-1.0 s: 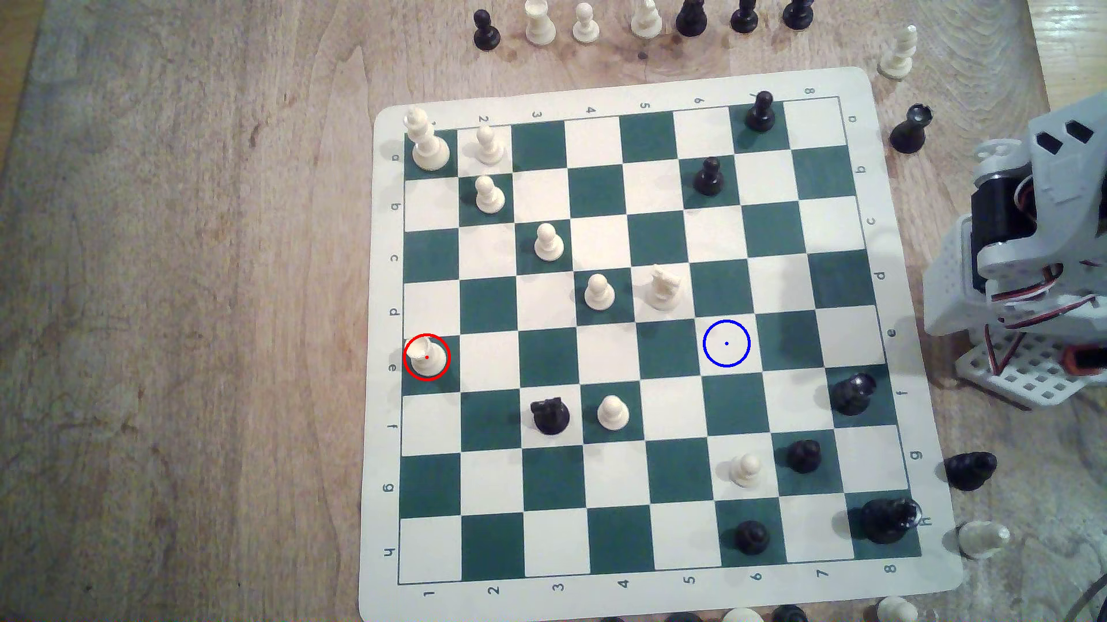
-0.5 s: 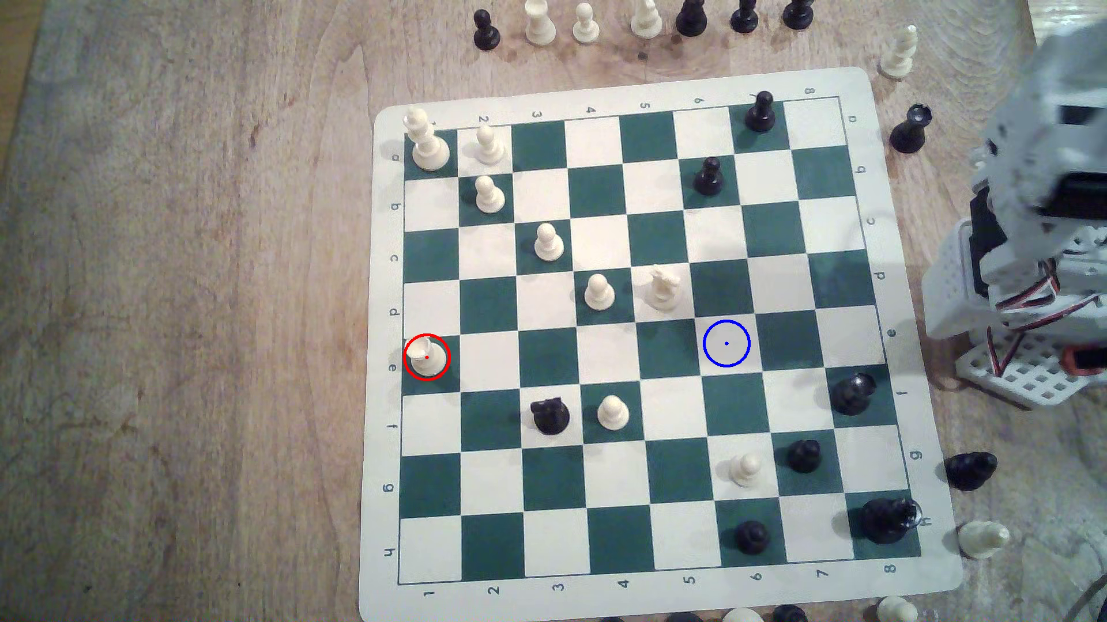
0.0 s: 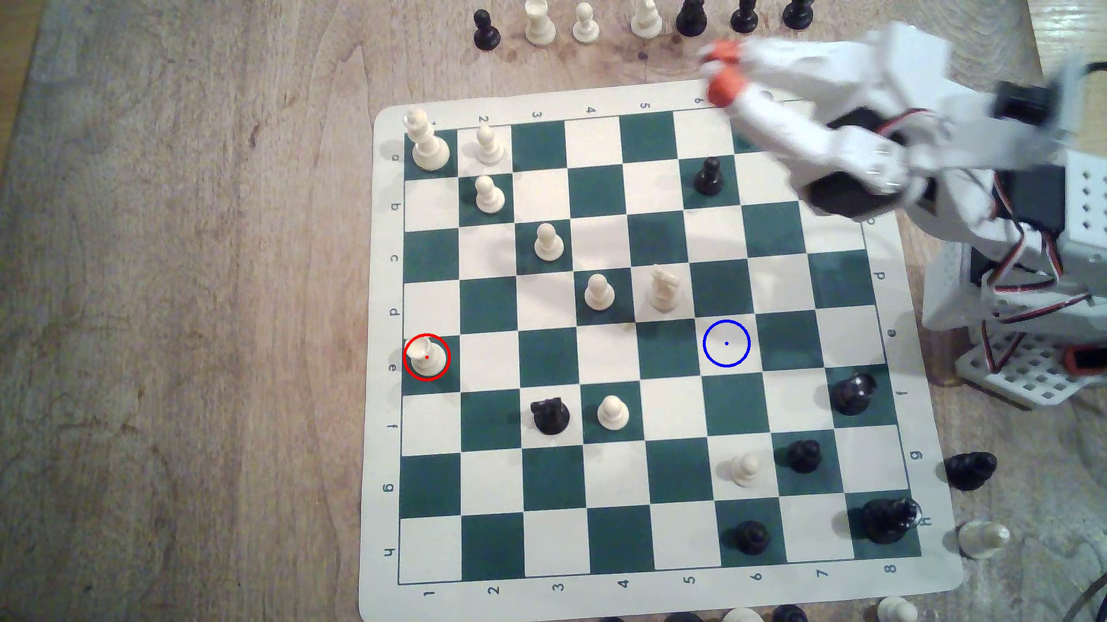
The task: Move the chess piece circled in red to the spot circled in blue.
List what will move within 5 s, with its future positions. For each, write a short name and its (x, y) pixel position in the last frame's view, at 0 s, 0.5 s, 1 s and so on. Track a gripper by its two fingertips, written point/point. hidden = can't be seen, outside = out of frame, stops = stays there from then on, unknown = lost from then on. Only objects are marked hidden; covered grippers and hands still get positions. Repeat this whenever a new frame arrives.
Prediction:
gripper: (685, 64)/(684, 64) (546, 175)/(546, 175) (485, 259)/(484, 265) (441, 307)/(437, 335) (440, 322)/(437, 351) (434, 332)/(432, 365) (421, 337)/(418, 371) (413, 340)/(409, 375) (417, 346)/(414, 373) (417, 346)/(416, 361) (432, 345)/(431, 359)

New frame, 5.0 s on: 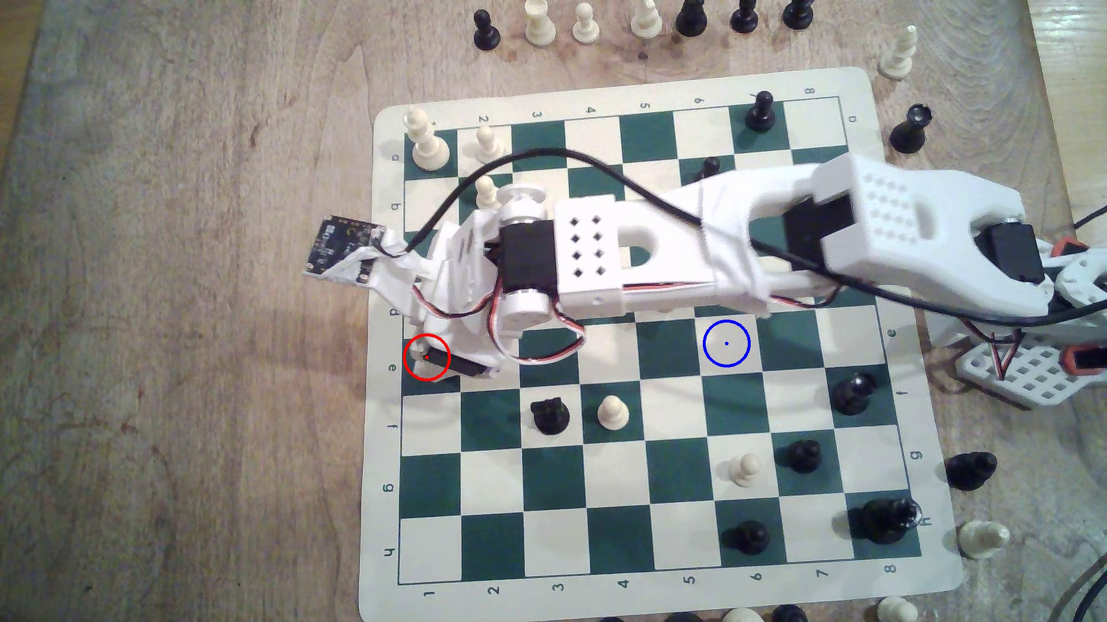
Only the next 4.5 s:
white chess rook: (422, 351) (477, 328) (573, 327) (643, 330) (694, 337) (721, 337) stops
gripper: (432, 345)/(431, 359) (470, 320)/(469, 336) (563, 324)/(564, 340) (643, 330)/(645, 346) (683, 323)/(684, 338) (714, 322)/(715, 337) (726, 336)/(727, 350) (725, 333)/(727, 347) (727, 329)/(729, 343) (724, 324)/(727, 360)

